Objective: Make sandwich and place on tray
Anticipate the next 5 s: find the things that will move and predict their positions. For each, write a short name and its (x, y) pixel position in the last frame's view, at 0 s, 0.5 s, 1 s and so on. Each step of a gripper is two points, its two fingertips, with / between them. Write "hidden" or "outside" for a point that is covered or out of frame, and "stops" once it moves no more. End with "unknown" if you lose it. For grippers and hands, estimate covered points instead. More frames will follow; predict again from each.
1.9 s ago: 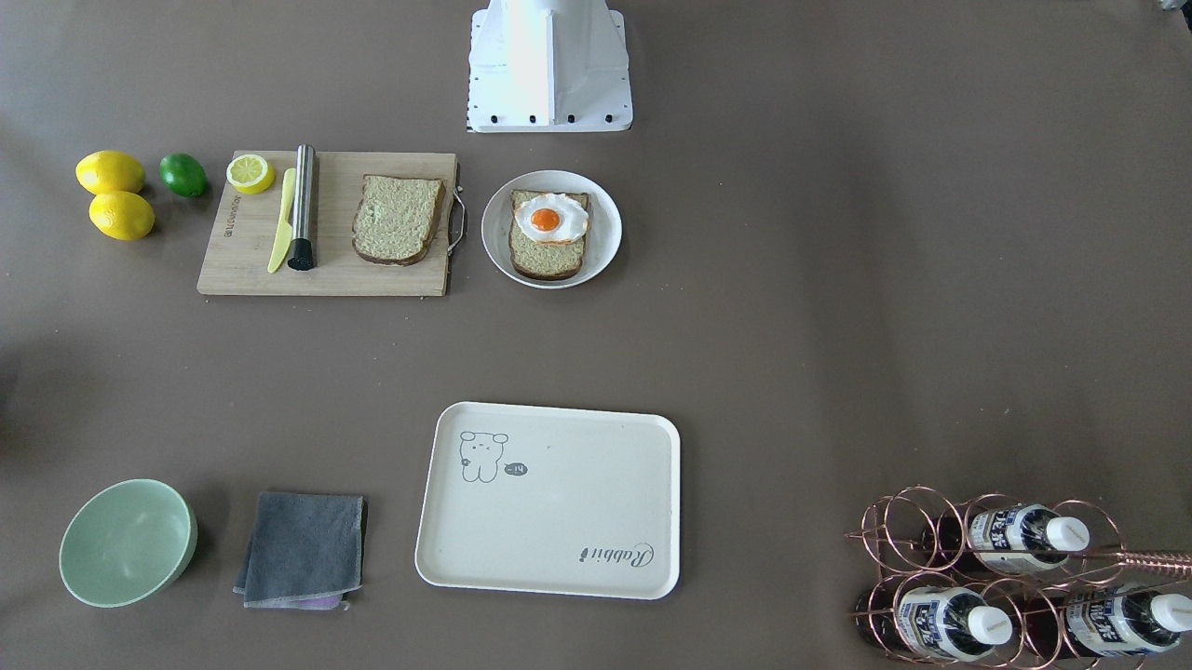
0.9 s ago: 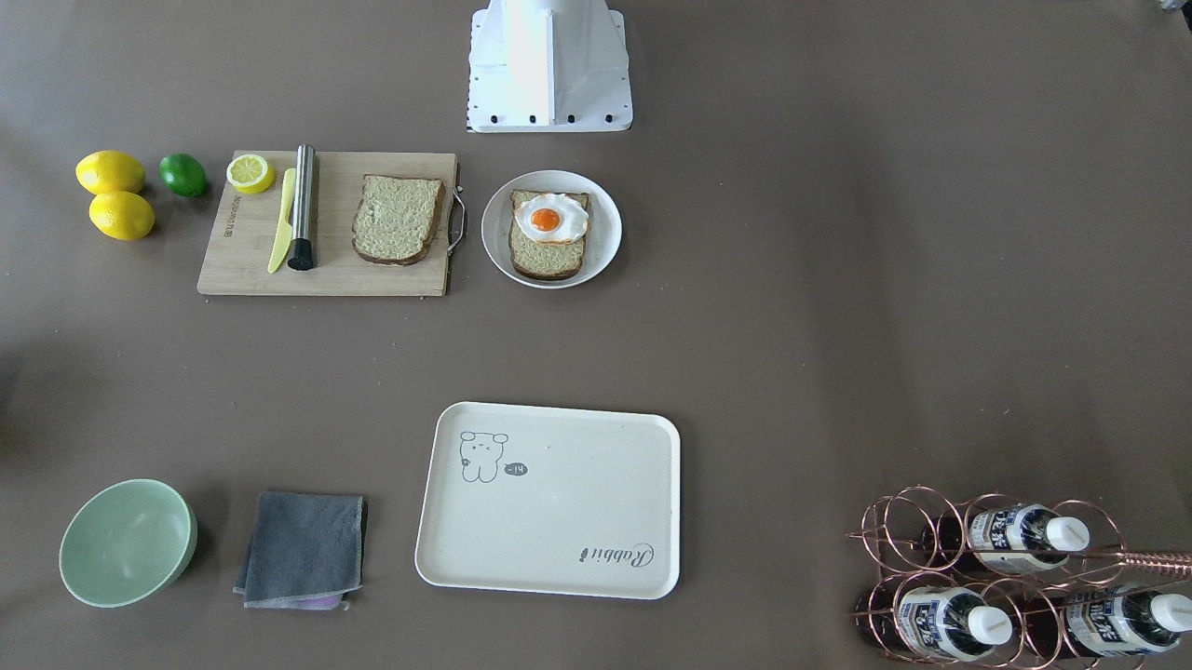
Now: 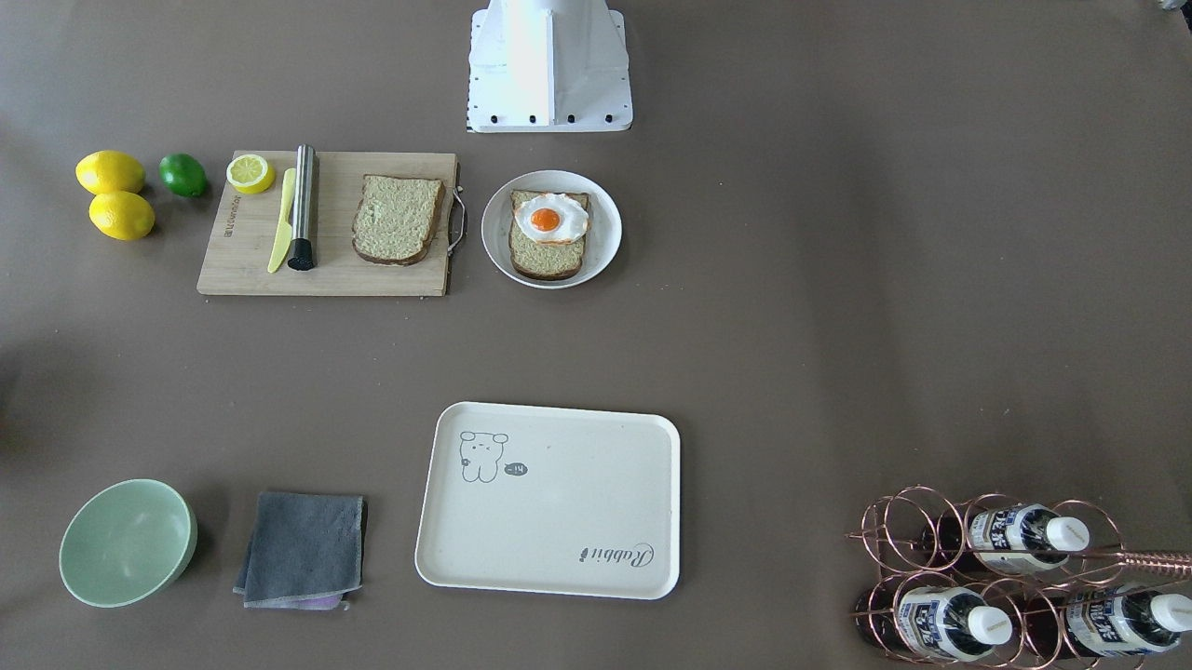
robot's left gripper: outside outside outside outside outside (1153, 325)/(1079, 310) (989, 300)/(924, 291) (867, 282)/(807, 271) (775, 275)/(715, 264) (764, 273)/(704, 261) (762, 271)/(702, 258)
robot's right gripper: outside outside outside outside outside (77, 313)/outside (223, 256)/(152, 272) (311, 206)/(247, 212) (375, 183)/(320, 184) (390, 181)/(348, 184) (381, 186)/(356, 187)

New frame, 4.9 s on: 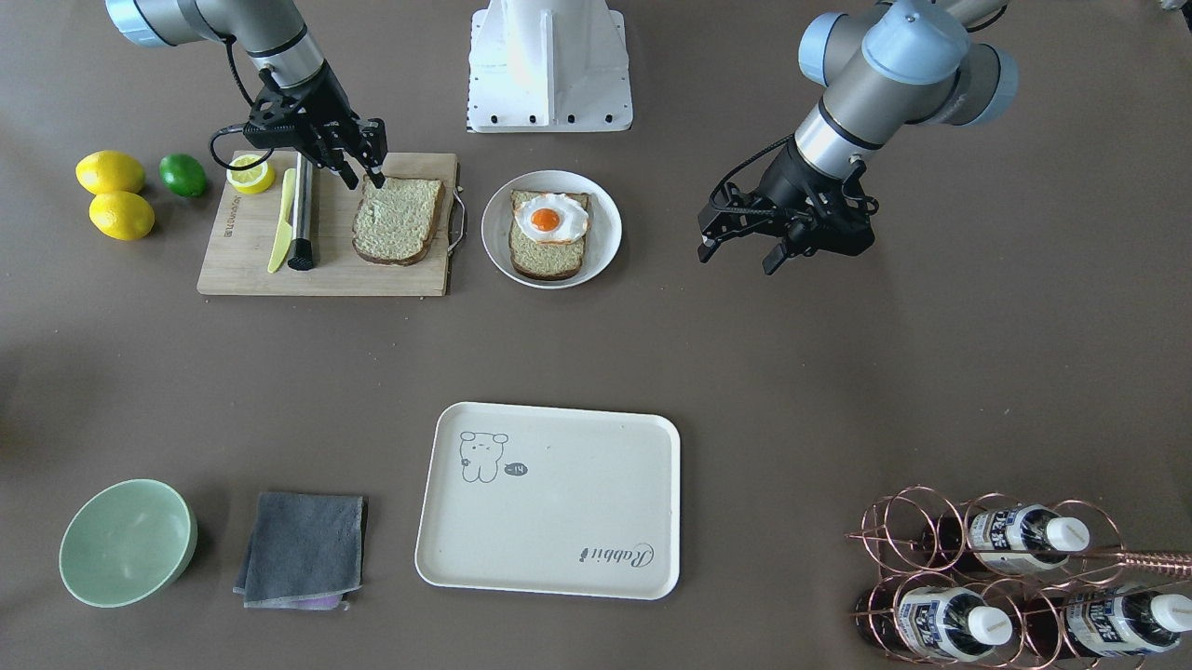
plain bread slice: (397, 220) (397, 220) (397, 220) (406, 215) (415, 209) (454, 210) (498, 213) (542, 215) stops
robot's right gripper: (381, 186)/(357, 187) (384, 184)/(359, 186) (386, 184)/(364, 186) (378, 184)/(373, 184) (386, 169)/(380, 170) (479, 165)/(476, 165) (530, 172)/(527, 173) (524, 177)/(520, 177) (521, 178)/(518, 178) (527, 184)/(498, 185) (498, 219)/(437, 223)

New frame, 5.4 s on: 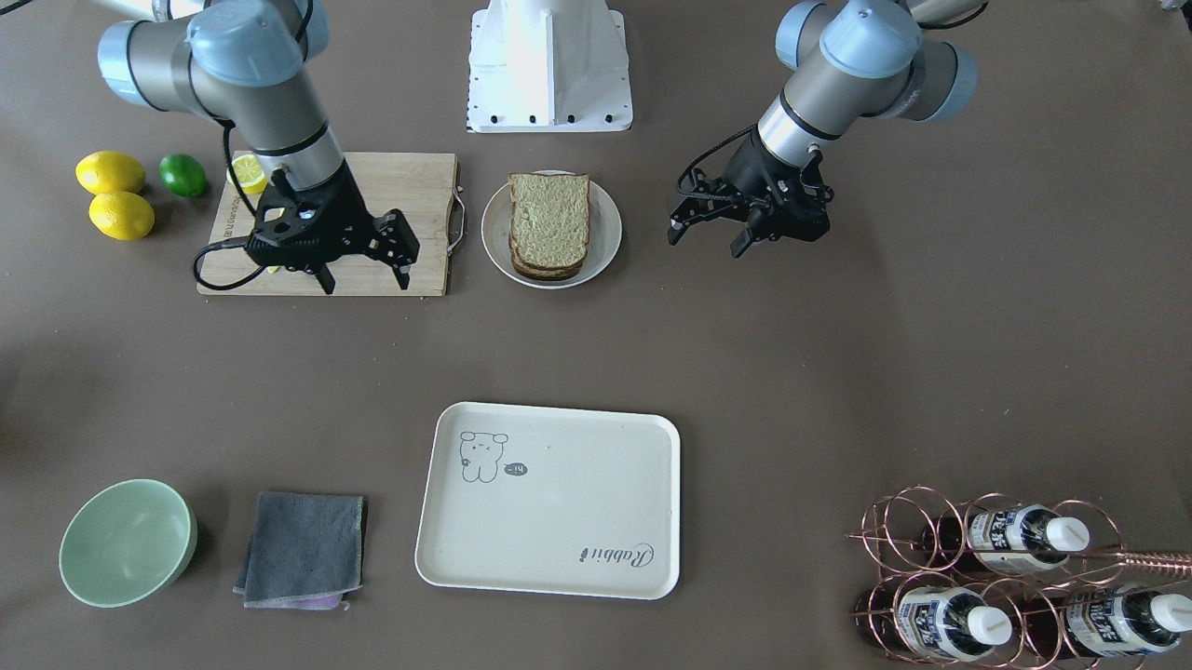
plain bread slice: (549, 220) (549, 220) (549, 220) (549, 220) (549, 220) (549, 220) (546, 227) (543, 236) (539, 262) (537, 342) (534, 423)
round white plate: (551, 229) (551, 229) (551, 229) (551, 229) (551, 229) (551, 229) (549, 236) (547, 244) (545, 269) (543, 349) (541, 429)
dark-crusted bread slice: (548, 234) (548, 234) (548, 234) (548, 234) (548, 234) (548, 234) (545, 242) (542, 249) (540, 275) (537, 354) (535, 433)
robot's left gripper: (728, 253)/(670, 240) (699, 237)/(643, 225) (664, 221)/(613, 208) (634, 233)/(603, 225) (631, 240)/(605, 233) (629, 245)/(607, 239) (612, 244)/(603, 242) (609, 247)/(607, 247) (628, 283)/(626, 282) (625, 380)/(623, 379) (620, 454)/(618, 454)
robot's right gripper: (399, 290)/(330, 295) (166, 363)/(76, 382) outside outside outside stops

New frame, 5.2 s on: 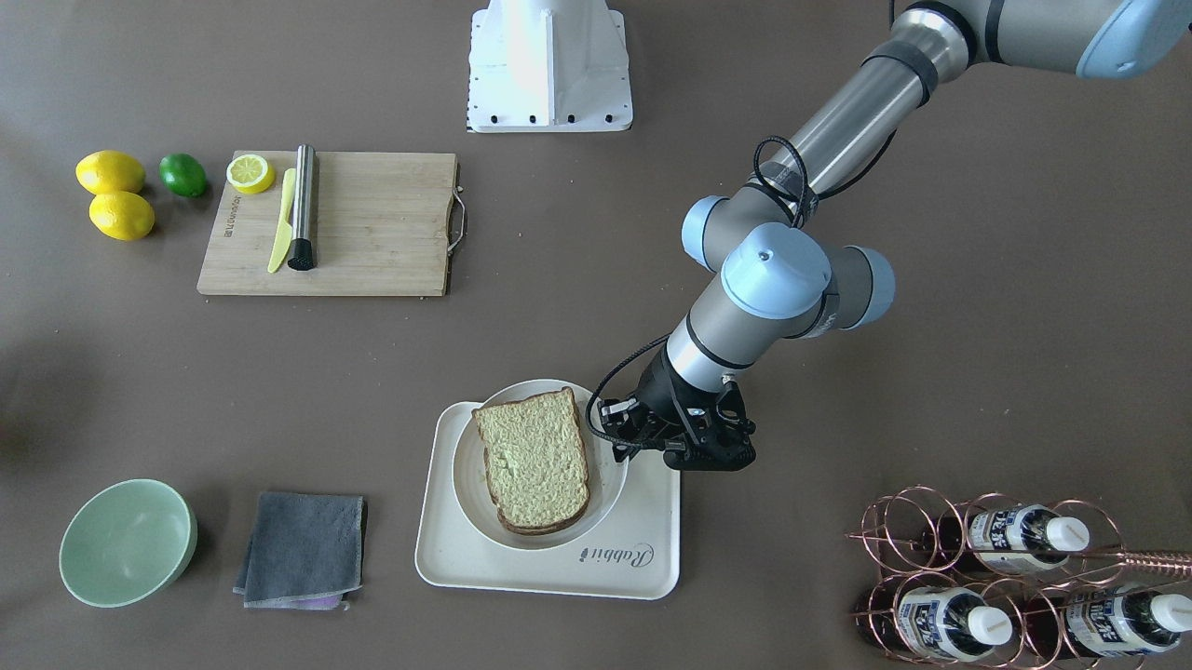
plain bread slice: (533, 458) (539, 474) (541, 486) stops
round white plate: (540, 463) (545, 481) (545, 491) stops
dark-crusted bread slice: (534, 467) (540, 483) (541, 493) stops
robot's left gripper: (622, 470)/(620, 470) (624, 477)/(621, 477) (654, 469)/(597, 467) (704, 387)/(639, 381) (844, 310)/(777, 301) (1053, 292)/(981, 281) outside/(1171, 257) outside outside outside outside

